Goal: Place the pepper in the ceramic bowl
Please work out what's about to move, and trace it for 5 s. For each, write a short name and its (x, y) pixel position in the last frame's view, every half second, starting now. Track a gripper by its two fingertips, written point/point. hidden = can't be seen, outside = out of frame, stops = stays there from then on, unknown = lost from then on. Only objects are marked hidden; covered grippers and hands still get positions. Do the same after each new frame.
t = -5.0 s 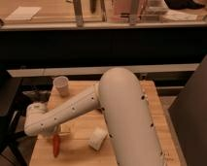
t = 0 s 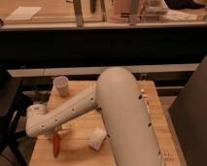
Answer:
red pepper: (56, 145) (56, 145) (56, 145) (56, 145) (56, 145) (56, 145) (57, 144) (60, 142) (63, 136) (66, 129) (70, 123)
robot's right gripper: (68, 129)/(46, 137) (69, 129)/(46, 137) (69, 129)/(47, 137) (68, 134)/(45, 142) (65, 138)/(41, 147) (67, 143)/(43, 152) (65, 146)/(48, 152) (60, 146)/(56, 147) (62, 138)/(60, 138) (65, 131)/(63, 131) (69, 125)/(67, 126)

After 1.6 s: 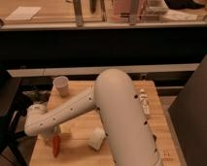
red pepper: (56, 145) (56, 145) (56, 145) (58, 144) (60, 141) (63, 134) (67, 128) (70, 122) (75, 117) (79, 109) (82, 105)
robot's right gripper: (67, 135)/(45, 143) (65, 139)/(41, 148) (67, 144)/(44, 153) (64, 145)/(49, 151) (60, 144)/(57, 145) (63, 137)/(61, 138) (65, 129)/(64, 129) (69, 124)/(68, 124) (74, 119)/(72, 119) (78, 112)/(77, 112) (82, 108)/(79, 108)

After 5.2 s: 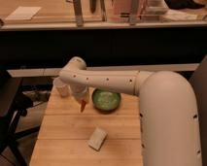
red pepper: (83, 103) (88, 99) (91, 98) (95, 96) (97, 95) (98, 95) (99, 94) (100, 94) stops
robot's right gripper: (83, 105)/(81, 105) (87, 101)/(86, 101) (90, 100)/(89, 100) (95, 99)/(93, 99) (97, 98)/(95, 98) (98, 97)/(97, 97) (99, 97)/(97, 97) (100, 97)/(98, 97) stops

